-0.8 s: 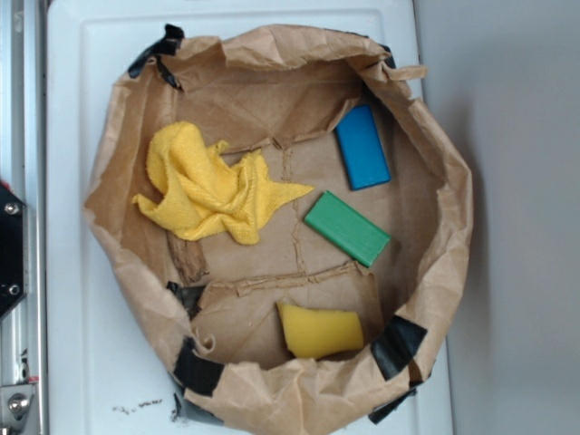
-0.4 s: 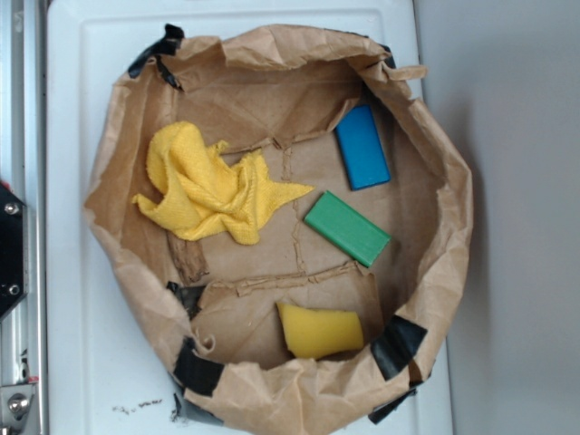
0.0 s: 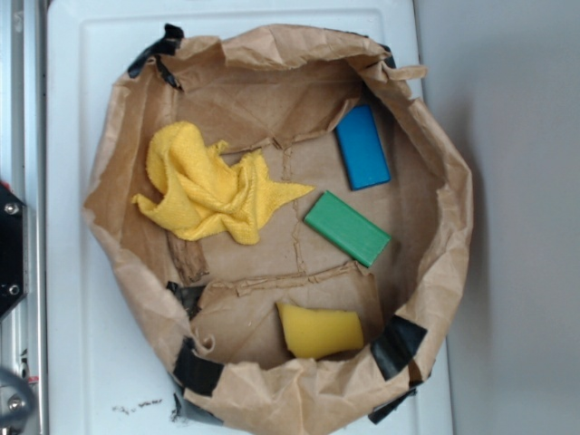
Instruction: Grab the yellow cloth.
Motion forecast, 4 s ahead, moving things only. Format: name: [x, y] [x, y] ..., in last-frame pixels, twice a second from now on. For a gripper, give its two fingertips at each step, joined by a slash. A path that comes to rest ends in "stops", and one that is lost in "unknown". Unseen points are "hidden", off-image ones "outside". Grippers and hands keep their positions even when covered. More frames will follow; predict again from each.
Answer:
yellow cloth: [211, 188] [211, 188] [211, 188] [211, 188] [211, 188] [209, 188] [211, 193] [271, 193] [328, 188]
black robot gripper: outside outside outside outside [200, 127]/[200, 247] [188, 150]/[179, 249] [172, 179]/[166, 237] [254, 182]/[255, 211] [342, 170]/[344, 195]

